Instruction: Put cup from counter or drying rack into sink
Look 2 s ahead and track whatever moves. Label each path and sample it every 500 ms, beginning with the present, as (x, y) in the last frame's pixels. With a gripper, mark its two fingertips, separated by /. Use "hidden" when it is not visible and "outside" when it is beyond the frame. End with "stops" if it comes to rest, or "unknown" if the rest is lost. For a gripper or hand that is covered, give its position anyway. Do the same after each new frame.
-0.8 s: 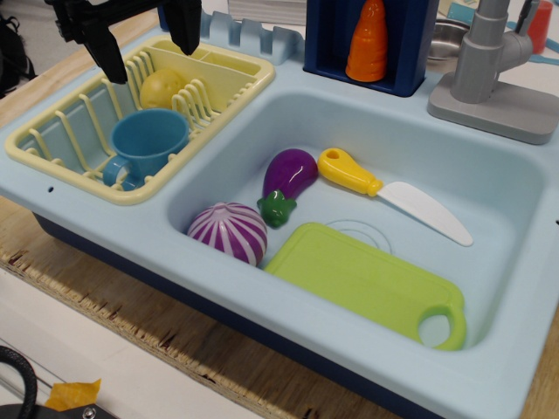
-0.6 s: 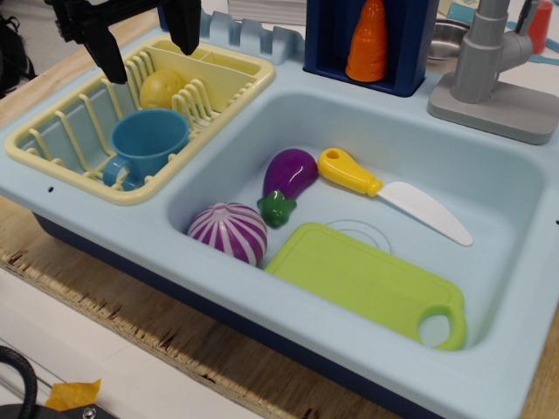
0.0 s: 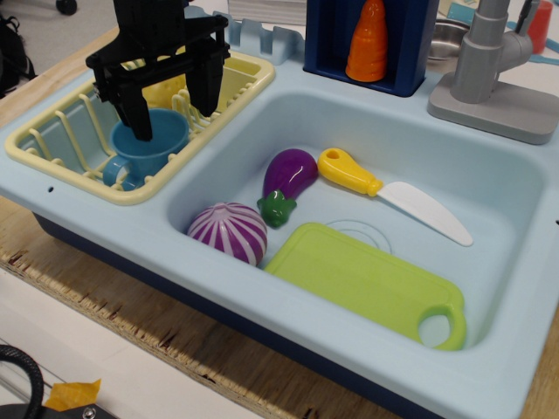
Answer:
blue cup: (148, 148) (145, 152) (144, 133) (160, 97) (202, 117)
black robot gripper: (145, 140)/(207, 115) (161, 147)/(198, 133) (174, 128)/(196, 124) (195, 90)/(216, 91) (238, 111)/(259, 110)

